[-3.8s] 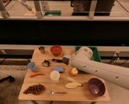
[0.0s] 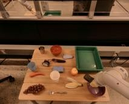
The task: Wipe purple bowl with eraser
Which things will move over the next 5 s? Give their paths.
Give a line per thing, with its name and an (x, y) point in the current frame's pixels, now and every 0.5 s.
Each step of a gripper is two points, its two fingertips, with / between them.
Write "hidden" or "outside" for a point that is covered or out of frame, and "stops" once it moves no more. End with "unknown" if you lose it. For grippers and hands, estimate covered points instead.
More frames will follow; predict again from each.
dark eraser: (89, 78) (90, 79) (90, 79) (90, 80) (90, 82) (91, 84) (93, 86) (95, 89) (97, 91) (100, 90) (102, 88)
robot's right gripper: (93, 79)/(93, 78) (95, 80)/(95, 79) (94, 80)/(94, 79) (94, 81)/(94, 80) (95, 83)/(95, 82) (95, 85)/(95, 84) (97, 87)/(97, 86) (100, 90)/(101, 89) (103, 92)/(103, 91) (106, 92)/(106, 91) (108, 90)/(108, 89)

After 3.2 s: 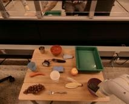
dark eraser: (94, 87) (96, 90) (98, 91) (101, 89) (103, 88) (100, 86) (97, 84) (96, 85) (95, 86) (96, 87) (98, 87)
robot's right gripper: (98, 88)/(99, 87) (102, 91)/(102, 90) (103, 92)/(104, 91) (107, 91)/(107, 91) (108, 88)/(108, 87) (105, 86)/(106, 85) (102, 84)/(102, 84) (99, 84)/(100, 83) (99, 85)/(99, 84) (100, 89)/(100, 88) (103, 89)/(103, 88)

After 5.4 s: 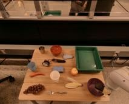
dark eraser: (100, 87) (98, 84) (95, 83) (93, 85) (95, 90) (99, 90) (102, 89) (98, 86) (95, 84) (94, 83) (96, 83)
robot's right gripper: (105, 87)/(105, 86) (103, 84)/(103, 83) (100, 83)/(100, 82) (98, 85)/(98, 84) (100, 89)/(100, 89) (105, 89)/(105, 88) (108, 89)/(108, 88) (105, 86)/(105, 85) (100, 83)/(100, 83) (99, 83)/(99, 82) (101, 84)/(101, 83)

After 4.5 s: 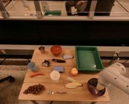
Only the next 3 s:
dark eraser: (94, 83) (96, 83) (95, 84) (94, 84) (94, 82) (96, 85) (95, 87)
robot's right gripper: (99, 83)/(99, 82) (101, 84)/(101, 83) (99, 85)/(100, 84) (97, 90)/(100, 79) (95, 91)/(101, 76) stops

